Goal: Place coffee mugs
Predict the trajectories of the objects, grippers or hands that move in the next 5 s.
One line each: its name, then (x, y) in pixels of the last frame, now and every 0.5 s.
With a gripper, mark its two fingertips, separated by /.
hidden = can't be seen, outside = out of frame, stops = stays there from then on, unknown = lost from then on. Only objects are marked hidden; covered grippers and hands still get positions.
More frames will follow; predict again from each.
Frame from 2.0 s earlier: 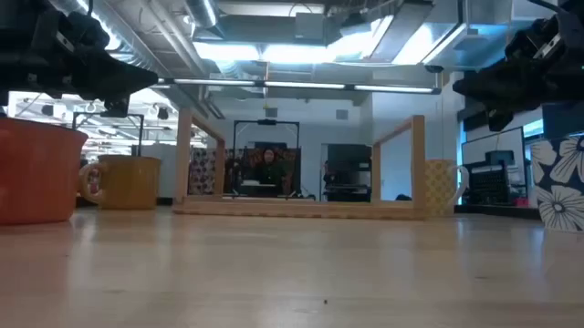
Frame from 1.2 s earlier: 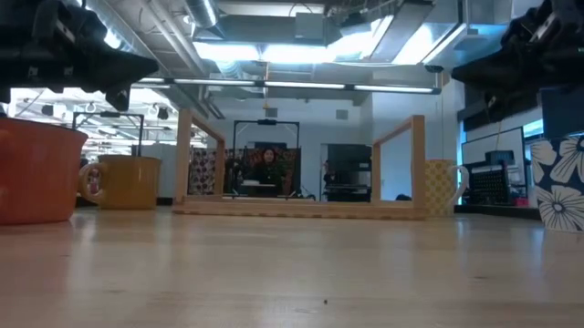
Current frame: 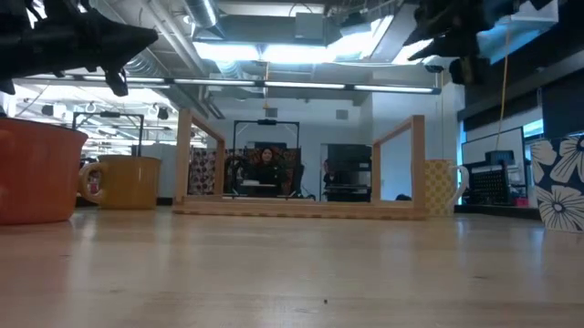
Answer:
navy and white floral mug: (573, 184) (573, 184) (573, 184) (573, 184) (576, 184) (545, 167) (443, 132) (367, 126) (361, 152) (355, 178) (355, 184)
robot's right gripper: (409, 48)/(412, 59) (497, 70)/(521, 91) (538, 117)/(564, 121) (572, 168)/outside (581, 182)/outside (536, 159)/(537, 159) (417, 115)/(418, 115) (332, 105)/(332, 105) (334, 148)/(334, 148) (342, 176)/(342, 176) (342, 183)/(344, 183)

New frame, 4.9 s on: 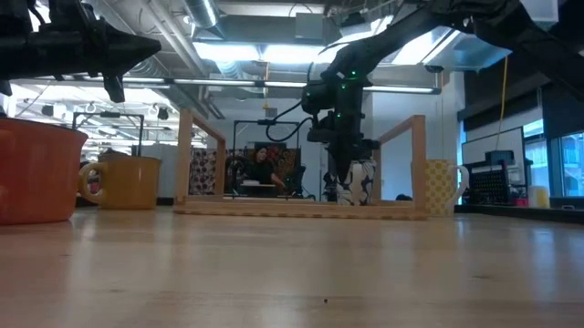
yellow dotted mug: (438, 188) (438, 188) (438, 188) (438, 188) (438, 188) (438, 188) (438, 188) (438, 188) (449, 178) (468, 163) (487, 147)
robot's right gripper: (343, 182)/(344, 182) (342, 183)/(348, 182) (333, 152)/(343, 153) (344, 102)/(353, 104) (390, 103)/(400, 104) (442, 136)/(454, 135) (438, 165)/(452, 165) (442, 181)/(456, 181) (448, 184)/(450, 184) (466, 173)/(467, 173) (491, 145)/(492, 145)

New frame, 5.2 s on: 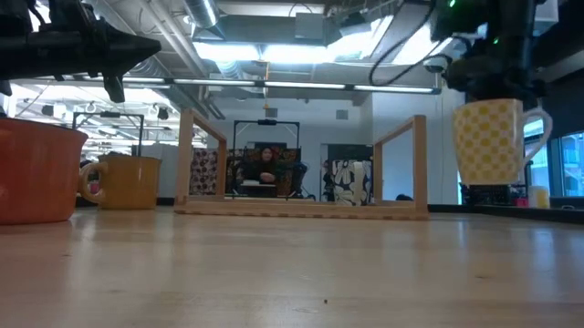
yellow dotted mug: (495, 141) (435, 147) (374, 165) (368, 177) (368, 178) (368, 178) (368, 178) (366, 178) (363, 178) (354, 175) (319, 130)
robot's left gripper: (161, 46)/(161, 46) (162, 51)/(162, 51) (162, 52)/(162, 52) (163, 53)/(163, 53) (164, 58)/(164, 58) (164, 58)/(164, 58) (163, 59)/(163, 59) (164, 62)/(164, 62) (164, 64)/(164, 64) (164, 63)/(164, 63) (160, 55)/(160, 55)
robot's right gripper: (496, 140)/(497, 140) (438, 147)/(439, 147) (377, 161)/(378, 161) (379, 172)/(382, 172) (382, 114)/(395, 121) (416, 96)/(422, 112) (436, 140)/(438, 149) (415, 152)/(417, 158) (393, 167)/(397, 171) (389, 164)/(390, 165) (338, 105)/(341, 107)

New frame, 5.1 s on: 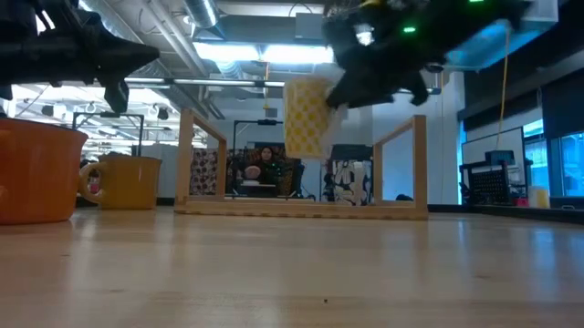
yellow dotted mug: (311, 118) (286, 131) (296, 156) (302, 174) (302, 181) stops
robot's right gripper: (327, 103)/(331, 105) (291, 118)/(295, 119) (299, 151)/(303, 152) (300, 162)/(304, 163) (301, 168)/(304, 168) (299, 175)/(304, 176) (292, 171)/(310, 173) (267, 87)/(287, 98) outside outside outside

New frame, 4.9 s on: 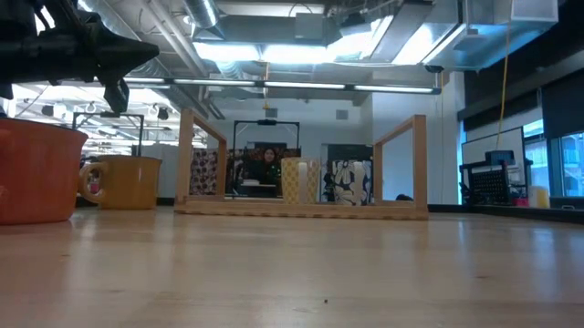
white mug with blue lattice pattern: hidden hidden hidden hidden (360, 95) (317, 144) (316, 172) (307, 175) stops
robot's right gripper: outside outside outside outside (391, 58)/(391, 58) (329, 117)/(329, 117) (345, 152)/(345, 152) (328, 122)/(316, 120) (290, 35)/(323, 56) (275, 105)/(314, 119) (279, 155)/(318, 163)

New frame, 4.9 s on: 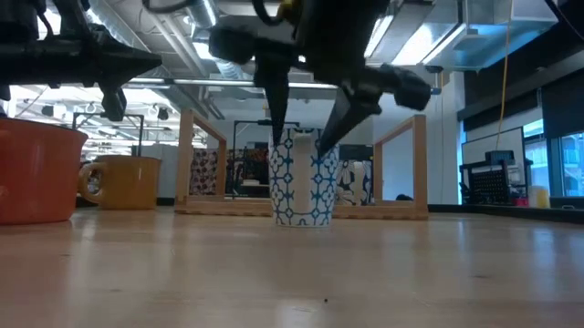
white mug with blue lattice pattern: (304, 177) (303, 177) (291, 164) (260, 130) (239, 146) (245, 157) (247, 173) (252, 177) stops
robot's right gripper: (279, 144)/(317, 153) (284, 161)/(303, 165) (287, 161)/(294, 162) (251, 116)/(257, 118) (233, 133)/(238, 134) (239, 143)/(243, 143) (242, 162)/(246, 163) (248, 168)/(252, 169) (245, 170)/(249, 171) (246, 173)/(253, 174) (239, 166)/(258, 170)

